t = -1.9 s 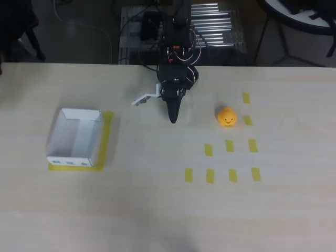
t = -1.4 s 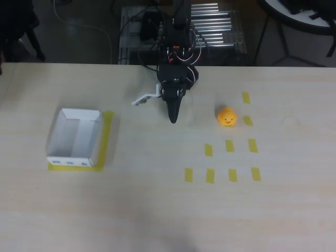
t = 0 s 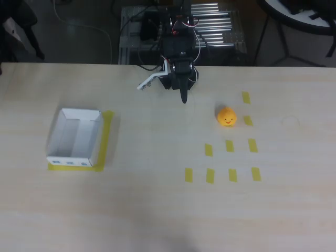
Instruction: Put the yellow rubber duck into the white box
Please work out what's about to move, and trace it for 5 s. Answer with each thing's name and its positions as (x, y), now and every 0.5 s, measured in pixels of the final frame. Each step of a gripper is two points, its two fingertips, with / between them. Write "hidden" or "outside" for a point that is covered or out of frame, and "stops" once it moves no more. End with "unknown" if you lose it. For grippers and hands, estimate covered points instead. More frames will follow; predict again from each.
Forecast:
gripper: (185, 104)/(185, 104) (192, 106)/(192, 106) (200, 104)/(206, 109) (210, 98)/(241, 110) (209, 104)/(240, 115) (206, 108)/(235, 119) (209, 111)/(237, 123) (215, 115)/(243, 127) (214, 117)/(232, 125) (217, 118)/(223, 121) (201, 123)/(204, 127)

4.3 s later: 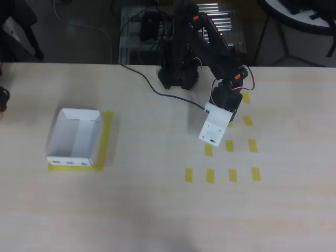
yellow rubber duck: hidden hidden hidden (85, 100) (78, 110) (72, 120) (79, 126) (83, 130) (81, 131) (80, 135) (76, 140)
gripper: (216, 118)/(224, 121) (218, 122)/(222, 125) (142, 116)/(140, 119) (81, 103)/(76, 105) (74, 113)/(69, 115) (68, 122)/(64, 124) (75, 128)/(71, 131) (79, 132)/(75, 134) (78, 132)/(72, 136) (78, 132)/(71, 137) (79, 132)/(67, 140)

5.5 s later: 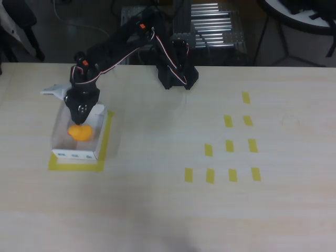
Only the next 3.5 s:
gripper: (81, 124)/(80, 125) (78, 114)/(78, 114) (92, 105)/(92, 105) (134, 99)/(134, 99) (171, 111)/(171, 111) (180, 118)/(180, 118) (180, 124)/(180, 124) (180, 124)/(180, 124)

